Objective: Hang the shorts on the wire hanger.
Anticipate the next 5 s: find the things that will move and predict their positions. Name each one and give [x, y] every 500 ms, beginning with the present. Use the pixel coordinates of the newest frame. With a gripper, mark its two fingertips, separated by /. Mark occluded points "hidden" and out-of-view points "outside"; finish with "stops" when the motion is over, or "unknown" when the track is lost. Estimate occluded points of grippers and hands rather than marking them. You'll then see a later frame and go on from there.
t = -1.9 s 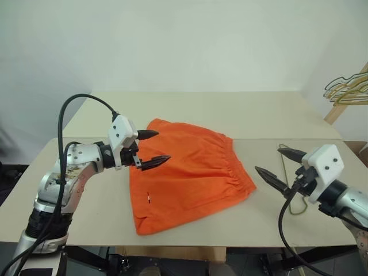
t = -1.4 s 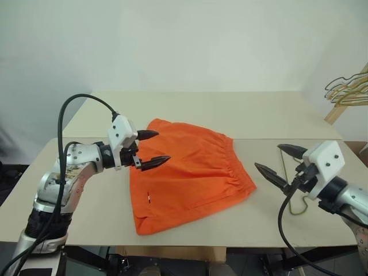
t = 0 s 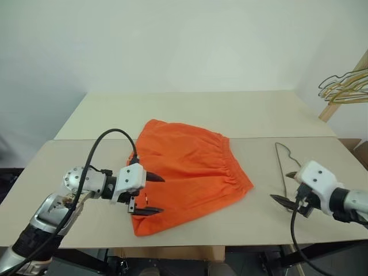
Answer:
orange shorts: [181, 175] [181, 175] [181, 175] [181, 175] [181, 175] [172, 178] [171, 178] [168, 179] [167, 179] [173, 178] [173, 178]
olive green wire hanger: [293, 175] [293, 175] [294, 175] [294, 173] [265, 125] [235, 127] [220, 127] [219, 123] [210, 120] [212, 143] [212, 143]
left gripper: [165, 181]/[164, 210] [166, 178]/[166, 208] [166, 175]/[167, 204] [167, 172]/[168, 202] [164, 126]/[174, 149] [172, 112]/[180, 135] [188, 136]/[192, 157] [188, 144]/[189, 152] [179, 143]/[179, 145] [175, 153]/[175, 156] [175, 154]/[176, 156]
right gripper: [285, 175]/[270, 195] [292, 188]/[283, 198] [298, 200]/[297, 202] [303, 195]/[302, 198] [293, 151]/[293, 154] [274, 128]/[274, 130] [260, 122]/[259, 124] [260, 117]/[259, 120] [263, 130]/[255, 151] [252, 135]/[247, 160] [242, 153]/[240, 161]

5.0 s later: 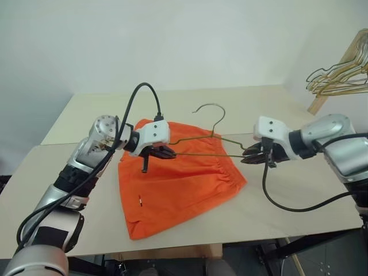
olive green wire hanger: [212, 143] [219, 143] [252, 146] [262, 156] [269, 166] [271, 179] [269, 193] [254, 176] [246, 167] [240, 164] [237, 155]
left gripper: [175, 154]/[176, 156] [172, 147]/[172, 154] [163, 123]/[165, 149] [171, 136]/[171, 163] [173, 142]/[171, 170] [172, 142]/[170, 170] [171, 143]/[170, 171] [171, 142]/[169, 171] [168, 142]/[166, 172] [165, 144]/[164, 173] [163, 143]/[161, 173]
right gripper: [242, 153]/[240, 161] [247, 164]/[245, 167] [271, 181]/[270, 184] [271, 192]/[269, 194] [275, 203]/[274, 205] [281, 218]/[280, 220] [286, 236]/[285, 238] [262, 212]/[261, 214] [251, 199]/[250, 201] [243, 196]/[241, 198] [240, 187]/[239, 190]

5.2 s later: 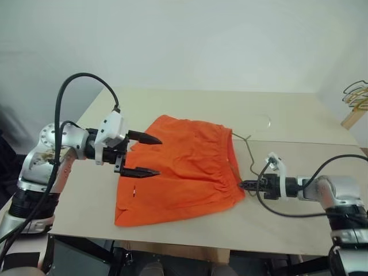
orange shorts: [178, 171] [162, 170] [155, 175] [152, 176] [153, 176] [154, 176] [152, 178] [152, 178] [166, 177] [176, 184] [177, 184]
olive green wire hanger: [236, 150] [198, 144] [193, 146] [191, 145] [190, 145] [190, 143] [194, 139] [192, 137] [185, 138] [181, 154] [182, 151]
left gripper: [162, 143]/[160, 173] [164, 98]/[162, 130] [167, 130]/[156, 154] [157, 150]/[157, 154] [157, 148]/[157, 151] [157, 147]/[158, 150] [160, 144]/[161, 147] [158, 144]/[159, 147] [153, 144]/[154, 147] [147, 154]/[148, 156] [148, 152]/[150, 155]
right gripper: [239, 183]/[238, 186] [225, 170]/[224, 173] [224, 170]/[223, 172] [223, 168]/[222, 171] [246, 168]/[239, 177] [275, 167]/[260, 185] [224, 178]/[209, 189] [205, 183]/[204, 185] [224, 175]/[223, 178] [233, 173]/[232, 175] [235, 173]/[234, 175]

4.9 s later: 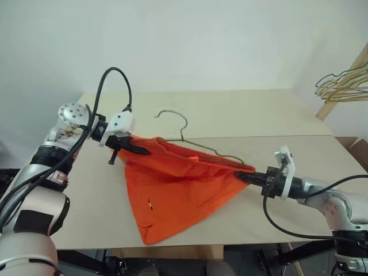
orange shorts: [177, 183] [176, 186] [177, 187] [175, 190] [173, 190] [170, 189] [169, 187] [171, 186] [171, 186] [173, 187] [176, 188]
olive green wire hanger: [182, 149] [183, 160] [184, 161] [185, 162] [182, 164] [182, 162] [184, 159] [191, 157] [194, 157] [200, 159] [204, 163]
left gripper: [149, 151]/[151, 154] [146, 155]/[147, 158] [152, 157]/[154, 160] [154, 158]/[155, 160] [151, 159]/[152, 161] [149, 156]/[150, 159] [147, 139]/[144, 158] [131, 141]/[131, 163] [133, 150]/[134, 152] [123, 149]/[124, 151] [114, 147]/[116, 150]
right gripper: [235, 173]/[234, 175] [236, 173]/[235, 175] [239, 167]/[229, 181] [223, 135]/[213, 156] [186, 148]/[178, 167] [180, 155]/[177, 161] [179, 155]/[178, 158] [182, 154]/[181, 156] [185, 154]/[183, 156] [192, 156]/[190, 159] [197, 161]/[195, 163]

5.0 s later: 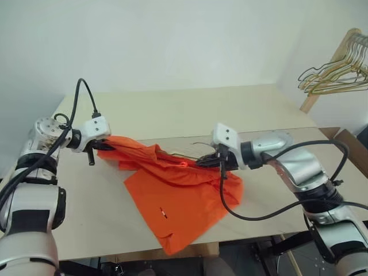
orange shorts: [176, 188] [175, 188] [175, 187] [177, 187] [183, 183] [186, 181] [186, 180] [186, 181] [186, 178] stops
olive green wire hanger: [204, 163] [200, 164] [191, 164] [198, 162] [202, 150] [201, 144] [199, 142] [200, 144] [196, 138] [195, 136] [193, 137]
left gripper: [114, 147]/[116, 150] [117, 146]/[118, 148] [124, 133]/[124, 143] [116, 140]/[116, 158] [151, 120]/[147, 146] [169, 128]/[162, 153] [163, 147]/[164, 150] [166, 146]/[167, 149] [164, 144]/[166, 147] [163, 142]/[165, 145] [162, 142]/[164, 147]
right gripper: [197, 161]/[195, 163] [193, 163]/[191, 166] [185, 164]/[183, 166] [190, 161]/[188, 164] [193, 150]/[191, 152] [194, 143]/[192, 146] [193, 141]/[191, 144] [199, 131]/[196, 147] [243, 126]/[235, 152] [230, 142]/[223, 162] [222, 156]/[221, 159]

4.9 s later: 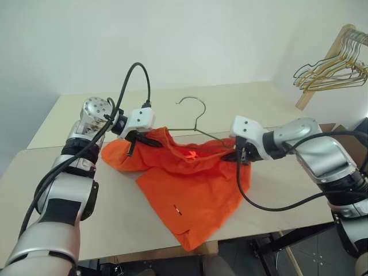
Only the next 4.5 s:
orange shorts: [186, 175] [186, 175] [199, 195] [247, 175] [322, 158] [339, 161] [348, 174] [352, 177] [355, 180] [357, 183]
olive green wire hanger: [193, 137] [194, 136] [217, 152] [299, 143] hidden hidden hidden hidden hidden hidden
left gripper: [162, 144]/[163, 147] [159, 131]/[165, 147] [169, 112]/[168, 137] [200, 87]/[206, 112] [211, 73]/[220, 96] [203, 76]/[213, 98] [205, 75]/[215, 99] [201, 79]/[212, 102] [193, 85]/[205, 108] [178, 99]/[191, 120]
right gripper: [222, 156]/[221, 159] [224, 157]/[223, 159] [241, 182]/[240, 185] [291, 178]/[290, 181] [347, 163]/[346, 166] outside outside outside outside outside

